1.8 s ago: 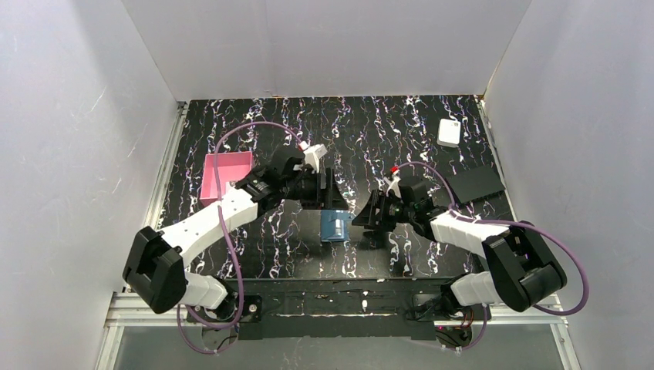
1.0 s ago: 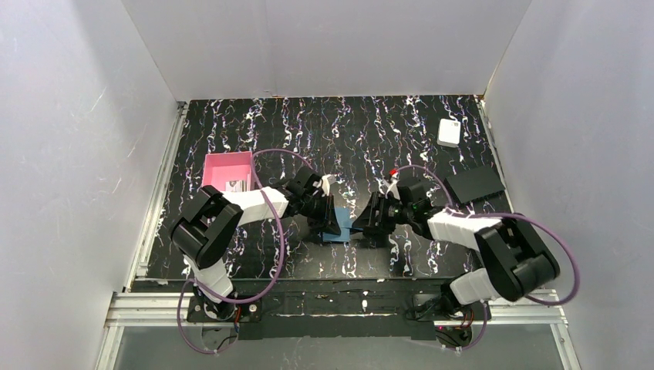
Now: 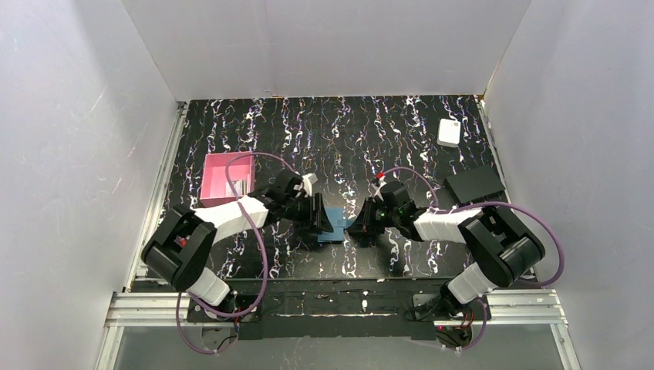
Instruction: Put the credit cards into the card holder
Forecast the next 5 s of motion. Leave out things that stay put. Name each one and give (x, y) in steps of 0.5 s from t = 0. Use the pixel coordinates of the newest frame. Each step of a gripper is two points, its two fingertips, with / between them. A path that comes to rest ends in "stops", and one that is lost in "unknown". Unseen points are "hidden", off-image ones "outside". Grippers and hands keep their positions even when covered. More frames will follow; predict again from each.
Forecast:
blue card holder: (331, 224) (331, 224) (330, 224) (330, 224) (331, 222) (319, 207) (312, 215) (311, 217) (337, 207) (335, 217) (338, 217)
robot's left gripper: (323, 231)/(332, 230) (314, 228)/(322, 225) (317, 231)/(322, 229) (320, 231)/(326, 229) (325, 227)/(326, 227) (316, 215)/(317, 215) (310, 222)/(311, 221) (306, 225)/(312, 219) (278, 212)/(299, 204) (305, 248)/(318, 240) (315, 238)/(322, 226)
robot's right gripper: (350, 229)/(352, 229) (347, 227)/(350, 227) (338, 218)/(341, 218) (338, 222)/(339, 222) (338, 223)/(342, 223) (314, 234)/(332, 211) (312, 238)/(328, 216) (315, 224)/(317, 223) (342, 213)/(345, 213) (342, 220)/(344, 221) (345, 220)/(347, 221)

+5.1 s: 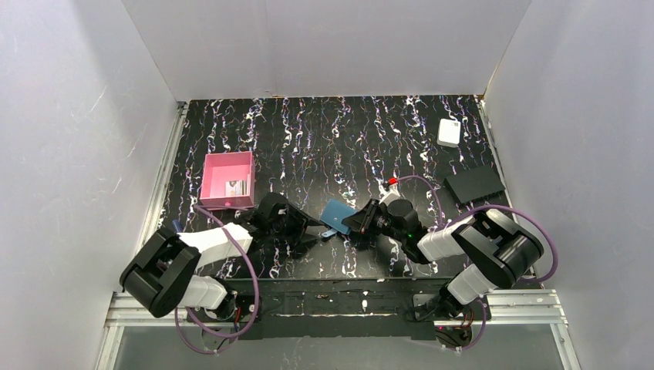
robot's left gripper: (317, 237)/(322, 226) (323, 237)/(324, 234) (324, 234)/(325, 232) (323, 237)/(325, 235) (324, 237)/(324, 237) (328, 222)/(328, 222) stops

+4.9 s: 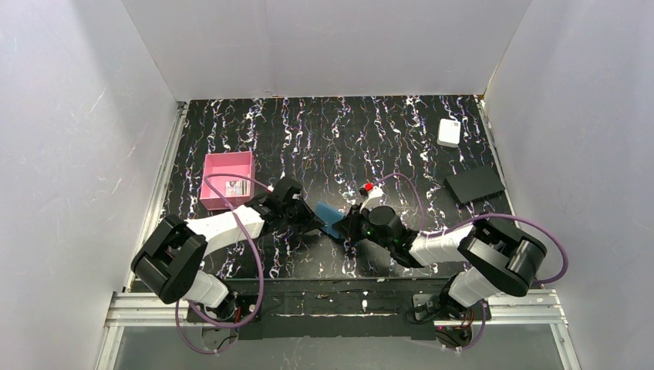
blue card holder: (331, 221) (333, 219) (334, 219) (334, 220) (334, 221) (341, 221) stops
robot's left gripper: (323, 223)/(323, 223) (326, 220)/(326, 220) (328, 219)/(328, 219) (330, 218)/(330, 218) (331, 217)/(331, 217) (339, 219)/(339, 219) (344, 218)/(344, 218) stops
robot's right gripper: (335, 225)/(337, 224) (335, 223)/(338, 222) (337, 224)/(340, 224) (339, 225)/(342, 225) (339, 225)/(342, 225) (338, 227)/(356, 229) (356, 223)/(376, 227) (352, 221)/(371, 222) (357, 221)/(357, 221) (347, 221)/(347, 221) (345, 219)/(345, 219)

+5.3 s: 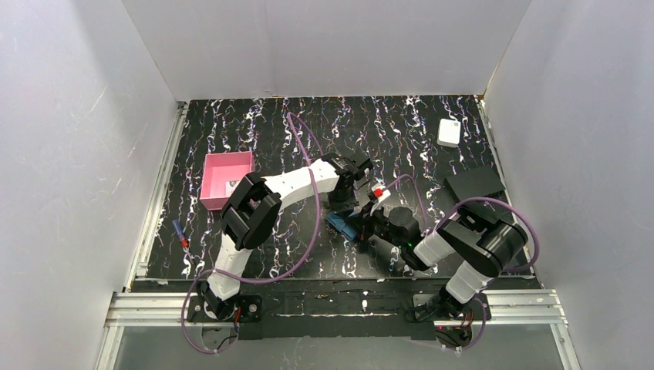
robot's left gripper: (345, 218)/(345, 218) (345, 218)/(345, 218) (346, 214)/(346, 214) (347, 214)/(347, 214) (346, 215)/(353, 214) (327, 221)/(348, 219) (331, 212)/(334, 211) (328, 217)/(330, 217) (326, 217)/(328, 216) stops
robot's right gripper: (346, 218)/(346, 218) (345, 218)/(345, 218) (344, 217)/(344, 217) (347, 217)/(347, 217) (370, 214)/(378, 213) (359, 215)/(373, 213) (346, 218)/(349, 217) (333, 218)/(333, 218) (334, 227)/(334, 227) (336, 223)/(336, 223) (339, 199)/(349, 199)

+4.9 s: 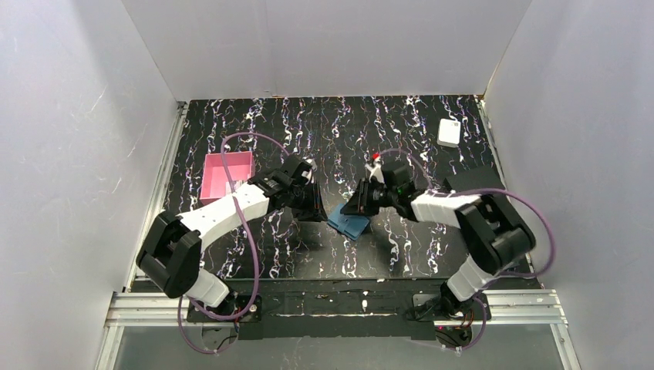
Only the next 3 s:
blue card holder: (348, 222) (348, 223) (348, 224) (347, 219) (417, 220) (423, 220) (424, 221)
robot's left gripper: (322, 219)/(326, 219) (315, 223)/(331, 221) (289, 221)/(309, 220) (279, 231)/(299, 230) (285, 231)/(305, 230) (275, 207)/(298, 208) (179, 170)/(214, 174)
robot's right gripper: (340, 211)/(344, 212) (343, 221)/(365, 212) (340, 234)/(358, 218) (340, 217)/(353, 209) (406, 212)/(424, 214) (407, 166)/(439, 171) (458, 121)/(499, 129)

